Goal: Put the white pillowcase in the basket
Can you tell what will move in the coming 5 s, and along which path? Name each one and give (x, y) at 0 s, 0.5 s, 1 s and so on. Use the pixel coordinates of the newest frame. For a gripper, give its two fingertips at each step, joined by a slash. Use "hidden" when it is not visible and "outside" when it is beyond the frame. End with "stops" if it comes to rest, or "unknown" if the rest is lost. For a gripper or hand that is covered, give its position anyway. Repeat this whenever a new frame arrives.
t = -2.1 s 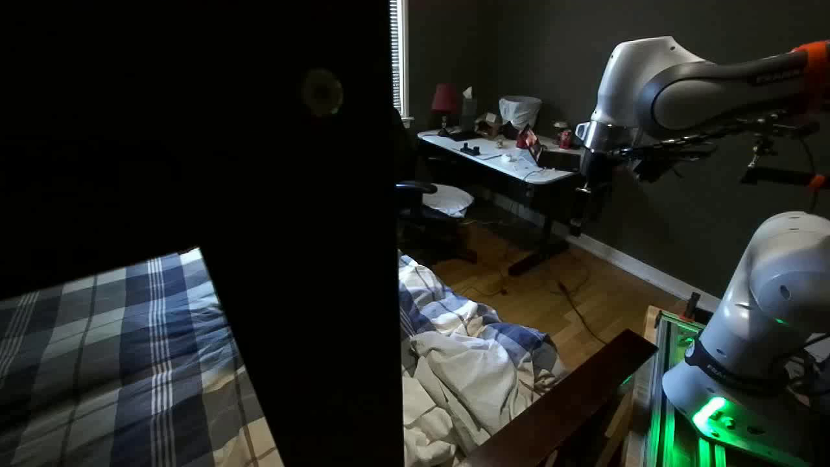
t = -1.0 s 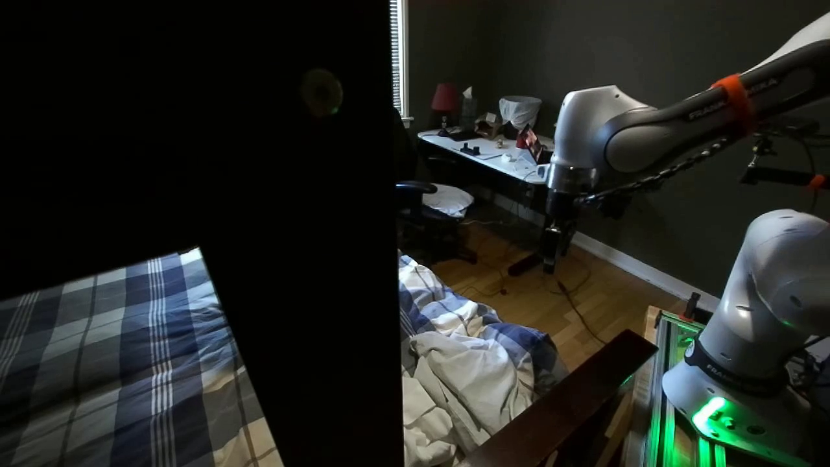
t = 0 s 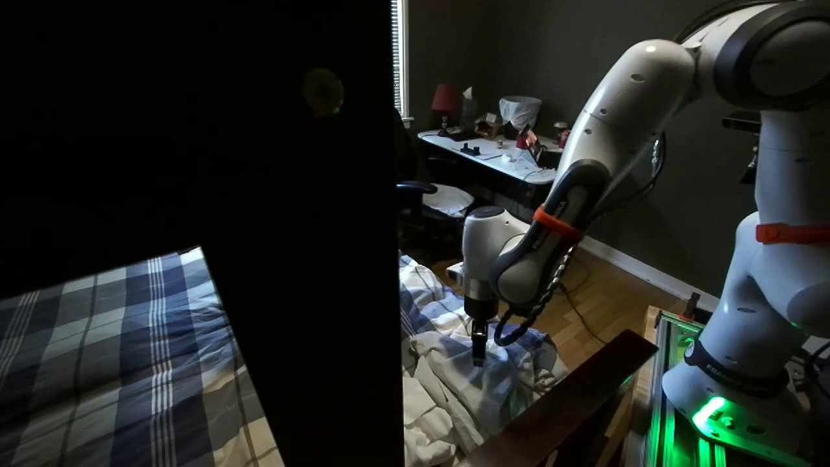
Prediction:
white pillowcase: (471, 383) (472, 382) (473, 381) (462, 356) (452, 335) (442, 315) hidden hidden hidden hidden hidden
gripper: (479, 338)/(478, 364) (467, 365)/(469, 380) (479, 362)/(479, 364) (453, 302)/(453, 304) (447, 245)/(446, 246) (446, 246)/(446, 247) (402, 156)/(402, 158) (356, 45)/(354, 47) (348, 34)/(347, 35) (343, 29)/(341, 31) (322, 58)/(320, 60)

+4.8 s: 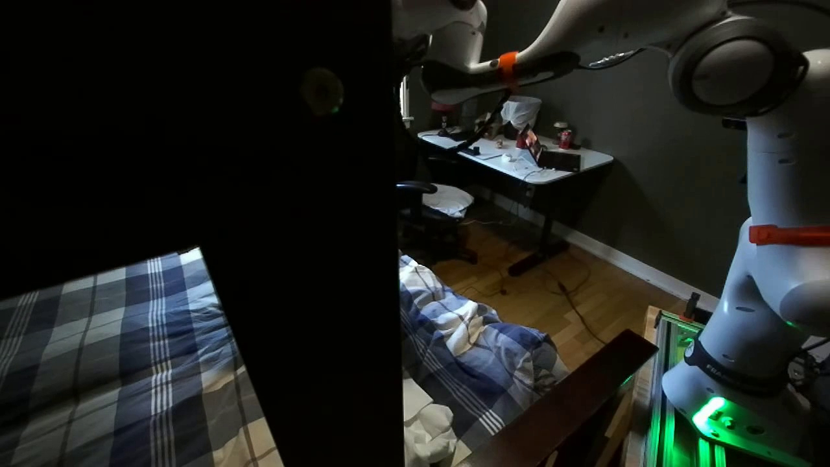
gripper: (334, 42)/(332, 43) (308, 83)/(307, 85) (314, 111)/(312, 112) (316, 111)/(306, 119) (345, 89)/(320, 108) (375, 119)/(354, 138) (414, 158)/(397, 173) (426, 167)/(409, 182) (409, 180)/(393, 197) (391, 206)/(374, 224) (376, 211)/(360, 230)

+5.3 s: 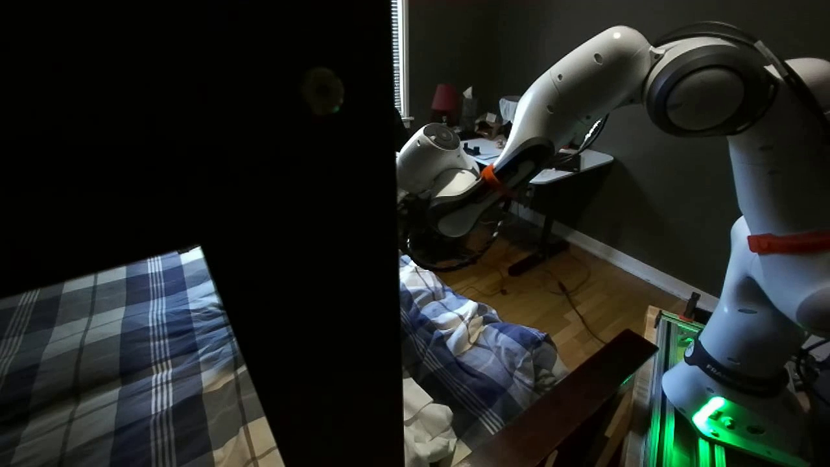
white pillowcase: hidden hidden hidden hidden hidden (353, 275) (358, 263) (368, 241) (370, 233) (366, 227) (359, 214)
gripper: (372, 215)/(357, 236) (368, 220)/(353, 242) (360, 226)/(346, 243) (352, 236)/(348, 241) (355, 241)/(354, 241) (373, 230)/(373, 230) (389, 184)/(389, 185) (389, 157)/(388, 157) (388, 157)/(388, 157) (375, 135)/(375, 135) (337, 69)/(336, 70)

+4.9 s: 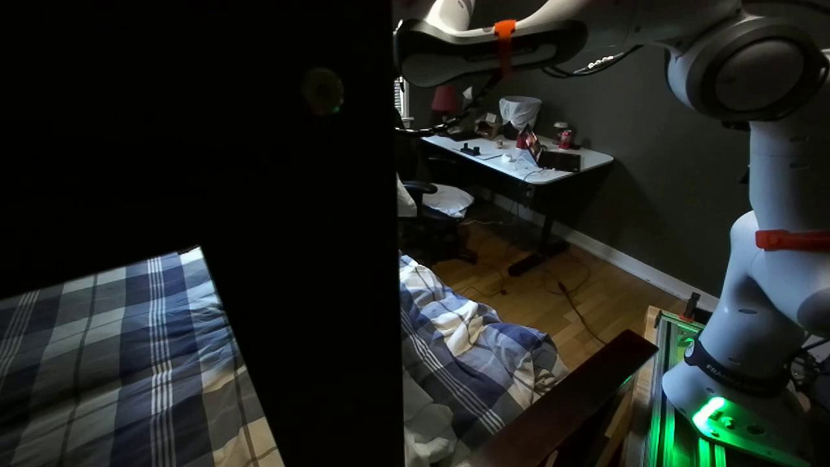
gripper: (341, 76)/(340, 77) (312, 31)/(311, 31) (280, 40)/(279, 40) (287, 63)/(281, 64) (293, 64)/(266, 75) (325, 63)/(297, 86) (354, 92)/(333, 119) (338, 122)/(316, 147) (331, 134)/(311, 155) (357, 149)/(339, 170) (351, 155)/(336, 177)

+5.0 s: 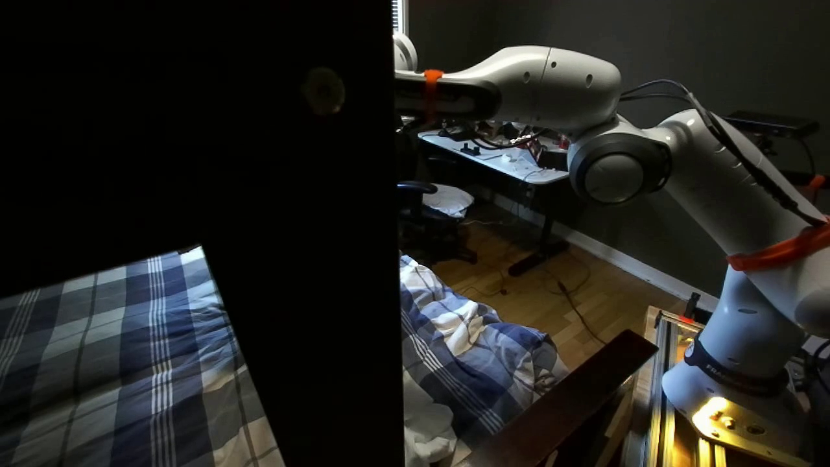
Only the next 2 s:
gripper: (351, 155)/(336, 177) (348, 179)/(338, 195) (341, 188)/(339, 191) (338, 172)/(338, 172) (325, 99)/(325, 99)

